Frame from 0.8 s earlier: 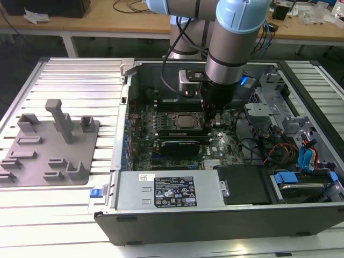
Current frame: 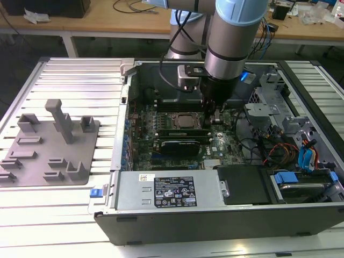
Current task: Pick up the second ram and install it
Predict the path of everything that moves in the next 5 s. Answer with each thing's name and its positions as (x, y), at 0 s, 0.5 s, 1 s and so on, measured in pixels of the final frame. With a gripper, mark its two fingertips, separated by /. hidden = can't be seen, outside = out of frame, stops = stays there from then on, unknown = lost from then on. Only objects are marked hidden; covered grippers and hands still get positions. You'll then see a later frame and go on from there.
gripper: (204, 134)/(204, 134) (195, 134)/(195, 134) (188, 134)/(188, 134) (183, 134)/(183, 134) (179, 134)/(179, 134) (173, 134)/(173, 134) stops

